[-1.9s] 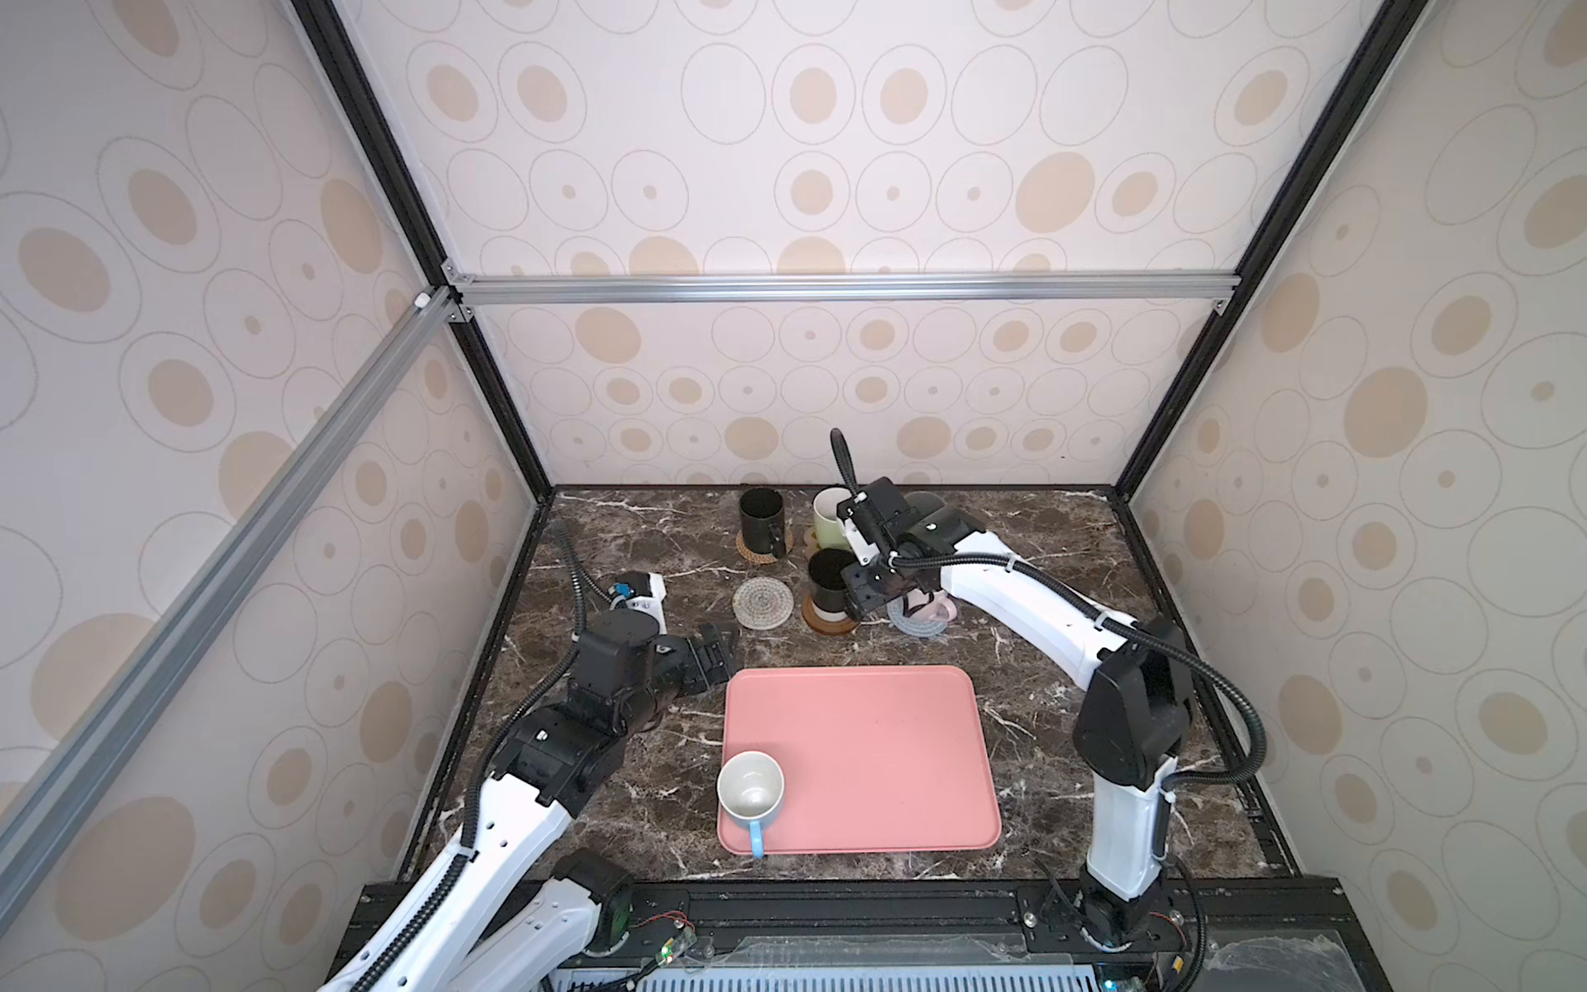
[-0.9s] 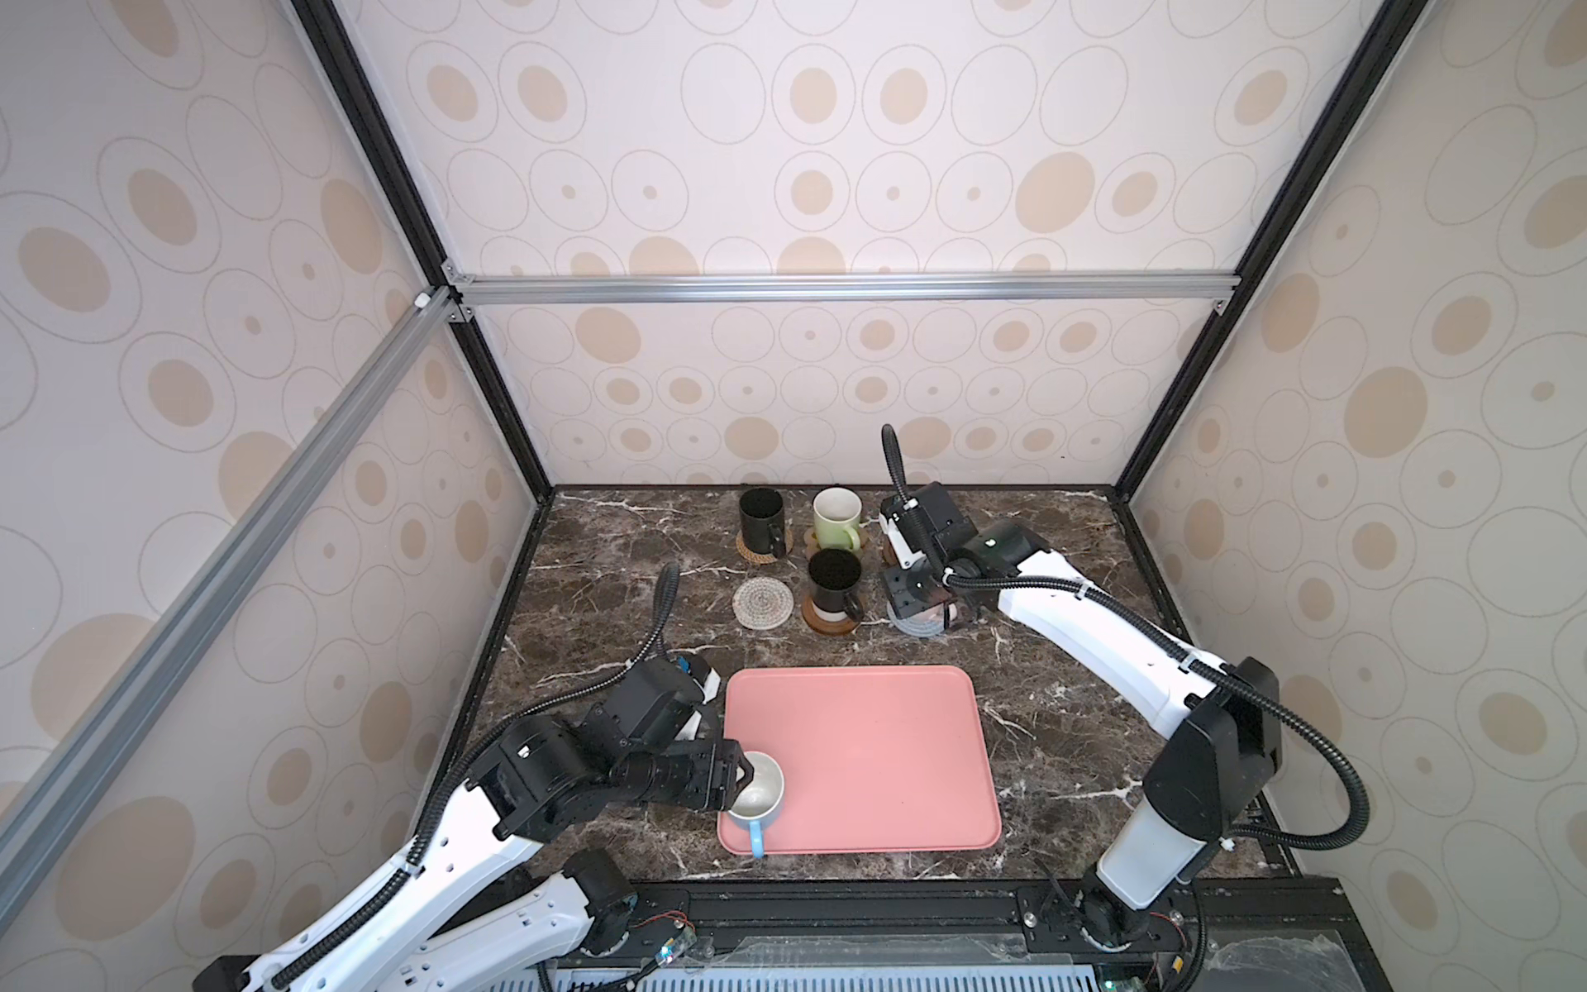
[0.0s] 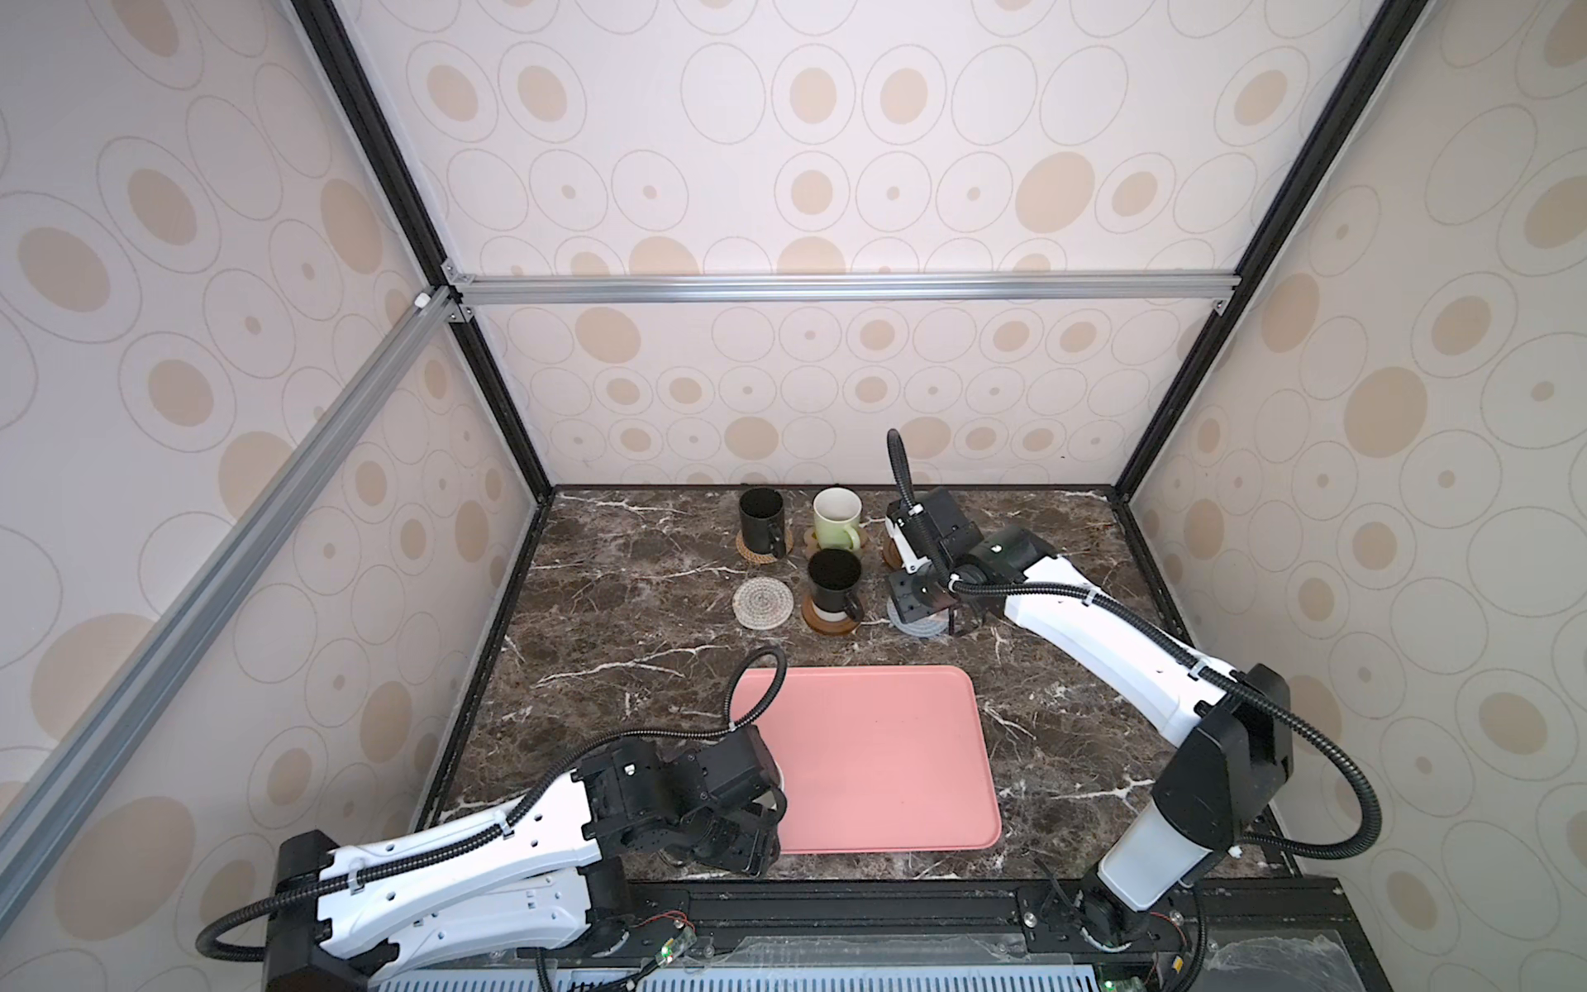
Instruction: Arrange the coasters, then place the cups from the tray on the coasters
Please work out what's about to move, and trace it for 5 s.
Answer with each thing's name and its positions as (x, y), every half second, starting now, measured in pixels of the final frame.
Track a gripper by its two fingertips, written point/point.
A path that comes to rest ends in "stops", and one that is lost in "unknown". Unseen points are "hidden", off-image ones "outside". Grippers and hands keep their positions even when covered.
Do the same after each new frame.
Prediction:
light blue mug with white interior: (751, 796) hidden hidden hidden hidden hidden (748, 719) (758, 643) (763, 601) hidden hidden
robot's left gripper: (727, 844)/(776, 855) (735, 836)/(776, 842) (741, 827)/(770, 831) (750, 816)/(763, 818) (748, 806)/(759, 807) (747, 794)/(757, 795) (740, 767)/(750, 766) (736, 710)/(747, 708) (756, 641)/(765, 638) (759, 610)/(767, 607) (766, 600)/(774, 597)
robot's right gripper: (894, 598)/(926, 585) (895, 600)/(928, 588) (895, 602)/(928, 590) (896, 602)/(929, 590) (898, 603)/(932, 592) (901, 604)/(934, 592) (910, 609)/(944, 597) (933, 628)/(966, 613) (947, 656)/(980, 638) (948, 665)/(980, 647) (957, 671)/(990, 653)

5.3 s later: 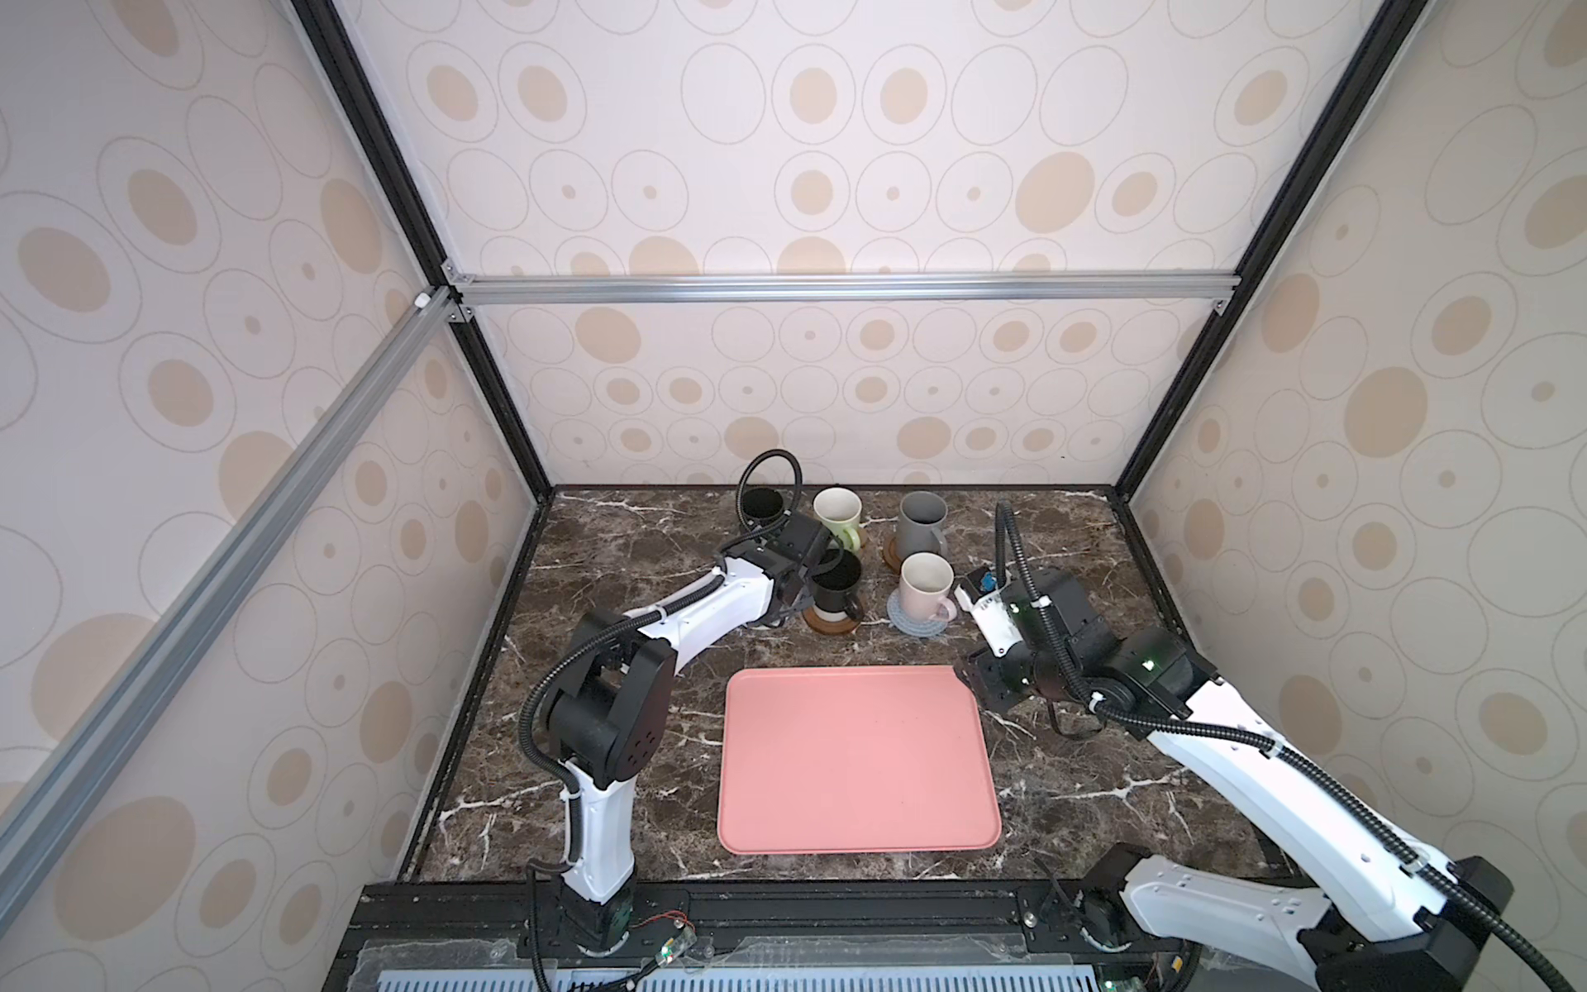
robot's left gripper: (766, 600)/(774, 597) (762, 607)/(775, 602) (753, 617)/(782, 605) (766, 606)/(799, 593) (775, 602)/(810, 589) (747, 618)/(791, 604) (614, 655)/(683, 642) (568, 665)/(634, 648) (593, 625)/(657, 619) stops
robot's right gripper: (958, 671)/(991, 653) (959, 671)/(993, 654) (964, 675)/(998, 659) (972, 683)/(1007, 666) (974, 679)/(1010, 665) (992, 658)/(1033, 648) (1021, 654)/(1095, 656) (1052, 631)/(1118, 649) (1022, 626)/(1084, 635) stops

